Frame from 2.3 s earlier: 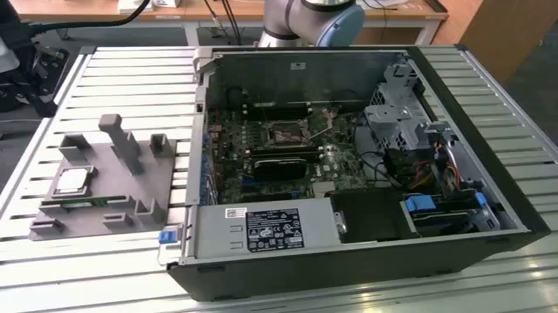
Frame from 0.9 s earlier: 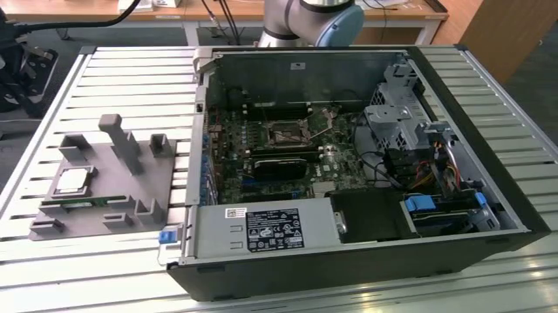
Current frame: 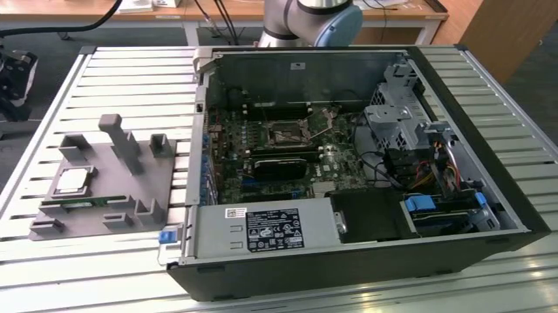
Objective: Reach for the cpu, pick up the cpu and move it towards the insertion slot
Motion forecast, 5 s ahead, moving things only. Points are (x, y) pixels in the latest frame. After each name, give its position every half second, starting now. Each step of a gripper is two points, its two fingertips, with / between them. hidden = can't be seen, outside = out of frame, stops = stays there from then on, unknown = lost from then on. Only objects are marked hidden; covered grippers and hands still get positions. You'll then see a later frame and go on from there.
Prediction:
gripper: (26, 113)/(25, 113) (32, 117)/(16, 118) (41, 120)/(8, 121) (50, 122)/(4, 125) (58, 125)/outside (62, 128)/(1, 131) (65, 133)/(5, 136) (68, 137)/(9, 140) (71, 140)/(13, 144) (74, 144)/(17, 147) (76, 148)/(21, 151)

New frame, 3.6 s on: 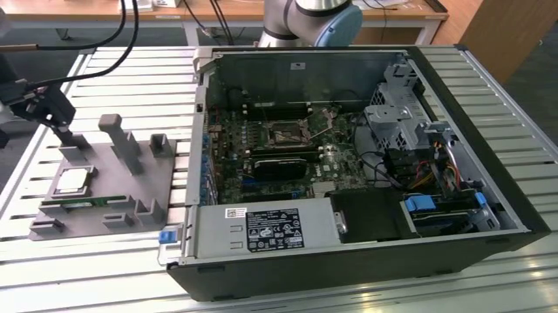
gripper: (69, 137)/(10, 140) (71, 141)/(14, 144) (74, 145)/(18, 148) (77, 149)/(21, 152) (80, 152)/(25, 156) (82, 156)/(28, 159) (85, 160)/(32, 163) (88, 164)/(36, 168) (90, 167)/(39, 171) (92, 171)/(43, 174) (93, 174)/(49, 177)

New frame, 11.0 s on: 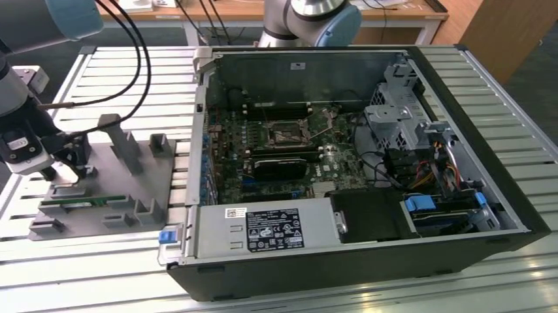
square silver CPU chip: (66, 174) (65, 173) (64, 172) (64, 171) (63, 171) (62, 170) (61, 170) (61, 170) (60, 169) stops

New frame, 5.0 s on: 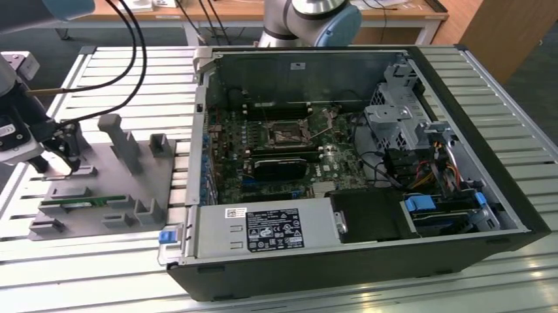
square silver CPU chip: (58, 166) (57, 166) (56, 165) (56, 164) (55, 163) (54, 162) (53, 161) (52, 160) (51, 159) stops
gripper: (78, 165)/(50, 167) (77, 164)/(49, 166) (76, 163)/(48, 165) (76, 163)/(48, 165) (75, 162)/(47, 164) (75, 161)/(46, 163) (74, 160)/(45, 162) (73, 159)/(44, 160) (72, 157)/(43, 159) (70, 155)/(41, 157) (68, 153)/(39, 155)

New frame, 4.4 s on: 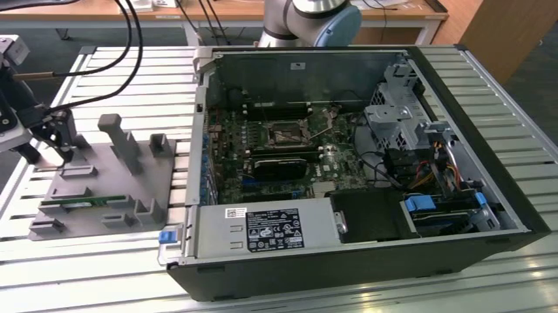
square silver CPU chip: (50, 157) (48, 156) (47, 154) (46, 152) (44, 150) (43, 150) (42, 149) (41, 148) stops
gripper: (71, 156)/(41, 158) (69, 153)/(39, 155) (67, 151)/(37, 153) (66, 150)/(36, 152) (65, 149)/(35, 150) (64, 148)/(34, 150) (63, 147)/(33, 149) (63, 146)/(32, 147) stops

